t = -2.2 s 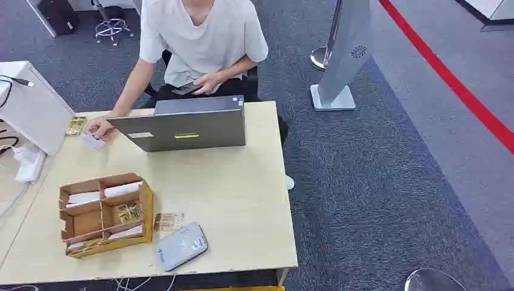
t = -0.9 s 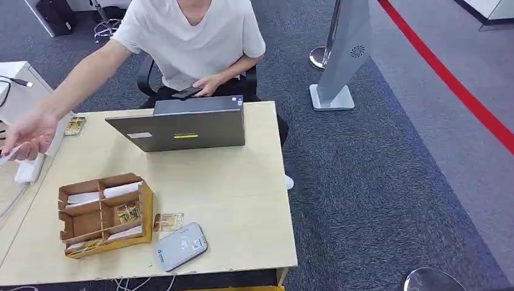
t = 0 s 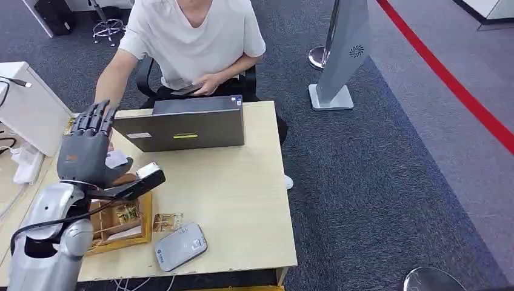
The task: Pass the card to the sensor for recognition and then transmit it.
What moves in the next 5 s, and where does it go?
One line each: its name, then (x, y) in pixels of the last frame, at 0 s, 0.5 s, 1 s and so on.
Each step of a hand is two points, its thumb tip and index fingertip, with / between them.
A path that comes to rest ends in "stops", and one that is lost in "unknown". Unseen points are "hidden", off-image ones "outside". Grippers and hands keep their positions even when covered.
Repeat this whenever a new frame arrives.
white ID card: (113, 159) (138, 160) (156, 161) (155, 156) (154, 152) (153, 147) (156, 156) (161, 169) (167, 188) (182, 217) (184, 230)
robot hand: (131, 160)/(116, 105) (144, 166)/(144, 109) (155, 167)/(165, 112) (156, 162)/(163, 120) (156, 156)/(161, 129) (157, 150)/(158, 137) (163, 159)/(164, 149) (170, 172)/(172, 162) (178, 190)/(181, 179) (193, 220)/(197, 209) (195, 235)/(198, 225)
human hand on the left: (111, 150)/(104, 159) (130, 150)/(123, 159) (141, 153)/(134, 161) (119, 143)/(114, 150) (97, 133)/(94, 139) (76, 123)/(75, 129) (90, 131)/(87, 132) (98, 135)/(94, 134) stops

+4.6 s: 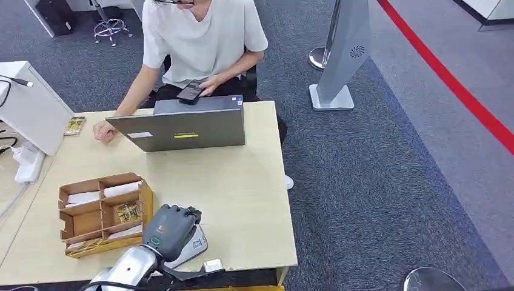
white ID card: (186, 223) (184, 232) (182, 235) (161, 184) (112, 126) (83, 113) (79, 115) (86, 120) hidden hidden (118, 142)
robot hand: (196, 226)/(200, 215) (194, 237)/(198, 227) (192, 240)/(195, 229) (166, 188)/(168, 176) (113, 130)/(113, 117) (84, 118)/(83, 103) (81, 121)/(81, 105) (86, 129)/(88, 95) (104, 154)/(108, 104) (118, 194)/(123, 142) (117, 245)/(124, 193)
human hand on the left: (99, 135)/(95, 134) (99, 134)/(95, 134) (100, 134)/(96, 134) (100, 134)/(96, 134) (100, 134)/(96, 135) (88, 121)/(86, 127) (81, 114)/(80, 122) (85, 120)/(86, 126) (96, 129)/(94, 133) (105, 137)/(98, 139) (103, 139)/(97, 140)

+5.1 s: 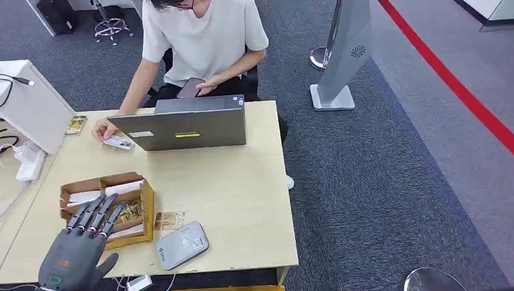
cardboard box with compartments: (106, 215) (106, 215) (106, 215) (106, 215) (106, 215) (106, 215) (106, 219) (106, 226) stops
robot hand: (116, 256)/(124, 203) (107, 261)/(111, 207) (100, 265)/(100, 212) (95, 267)/(93, 215) (96, 264)/(94, 213) (101, 259)/(100, 215) (101, 247)/(101, 228) (100, 247)/(103, 230) (105, 246)/(110, 227) (111, 245)/(117, 225) (114, 246)/(121, 226)
human hand on the left: (103, 139)/(97, 140) (102, 138)/(98, 140) (105, 135)/(103, 141) (110, 134)/(110, 140) (110, 134)/(111, 140) (110, 134)/(112, 140) (110, 134)/(112, 140) (110, 135)/(112, 140) (112, 137)/(111, 142) (114, 140)/(110, 144) (116, 142)/(110, 146)

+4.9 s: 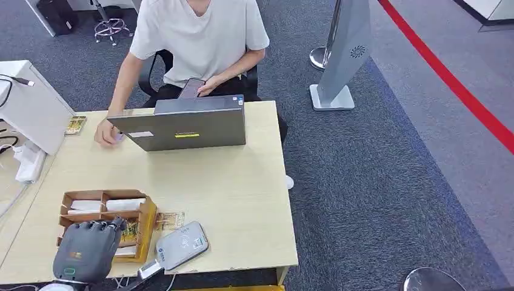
robot hand: (115, 244)/(123, 223) (110, 254)/(115, 237) (107, 270)/(112, 230) (104, 278)/(109, 222) (92, 283)/(95, 227) (83, 287)/(82, 229) (79, 289)/(75, 231) (65, 290)/(58, 237) (59, 287)/(47, 235) (76, 274)/(61, 222) (87, 269)/(74, 219)
human hand on the left: (115, 142)/(109, 145) (119, 142)/(114, 146) (120, 140)/(115, 143) (144, 63)/(138, 62) (160, 12)/(152, 5) (158, 12)/(149, 4) (144, 28)/(135, 26) (133, 82)/(122, 86) (121, 120)/(114, 124) (119, 117)/(111, 122) (120, 114)/(111, 119)

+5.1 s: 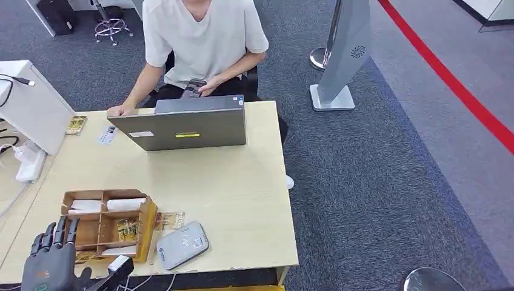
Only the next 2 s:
cardboard box with compartments: (106, 226) (106, 226) (104, 229) (108, 212) (110, 206)
yellow SIM card: (83, 256) (83, 256) (77, 254) (67, 211) (60, 170)
robot hand: (88, 269)/(76, 219) (85, 263)/(83, 241) (83, 259)/(82, 243) (74, 215)/(74, 200) (66, 175)/(65, 160)
human hand on the left: (120, 114)/(111, 119) (120, 114)/(111, 119) (120, 114)/(111, 119) (115, 118)/(110, 125) (80, 132)/(84, 145)

